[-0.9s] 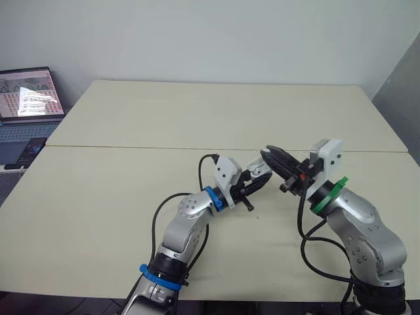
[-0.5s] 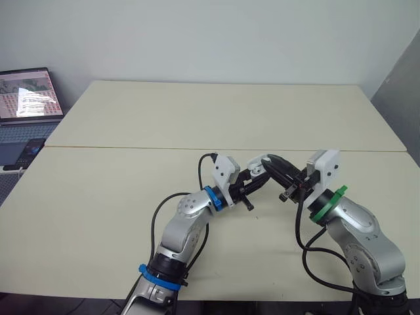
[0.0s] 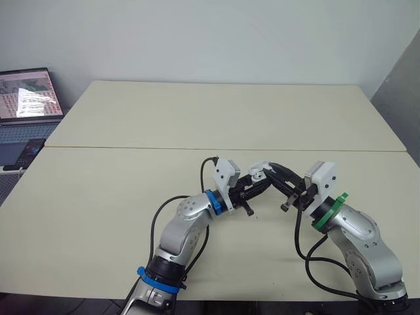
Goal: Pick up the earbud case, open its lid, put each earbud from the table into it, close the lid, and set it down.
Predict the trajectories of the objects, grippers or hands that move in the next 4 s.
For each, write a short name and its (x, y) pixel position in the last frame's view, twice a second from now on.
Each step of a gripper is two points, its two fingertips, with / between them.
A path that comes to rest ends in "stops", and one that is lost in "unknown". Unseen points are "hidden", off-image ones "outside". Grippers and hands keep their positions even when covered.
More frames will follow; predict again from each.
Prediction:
white earbud case: (261, 173) (260, 186) (260, 199) (259, 213) (258, 219) (255, 206) (252, 200) (246, 201) (241, 201)
white earbud: (267, 168) (266, 184) (266, 199) (265, 215) hidden hidden hidden hidden hidden
white earbud: (258, 176) (256, 188) (254, 200) (253, 212) hidden hidden hidden hidden hidden
left gripper: (273, 177)/(264, 169) (271, 194)/(264, 184) (270, 210)/(265, 199) (268, 227)/(266, 214) (267, 229)/(265, 217) (265, 213)/(262, 204) (266, 206)/(257, 196) (261, 204)/(245, 187) (250, 194)/(234, 175)
right gripper: (263, 169)/(269, 163) (264, 180)/(268, 175) (265, 192)/(266, 187) (266, 204)/(265, 199) (261, 215)/(262, 212) (281, 209)/(282, 206) (293, 211)/(299, 200) (294, 220)/(307, 197) (294, 220)/(308, 196)

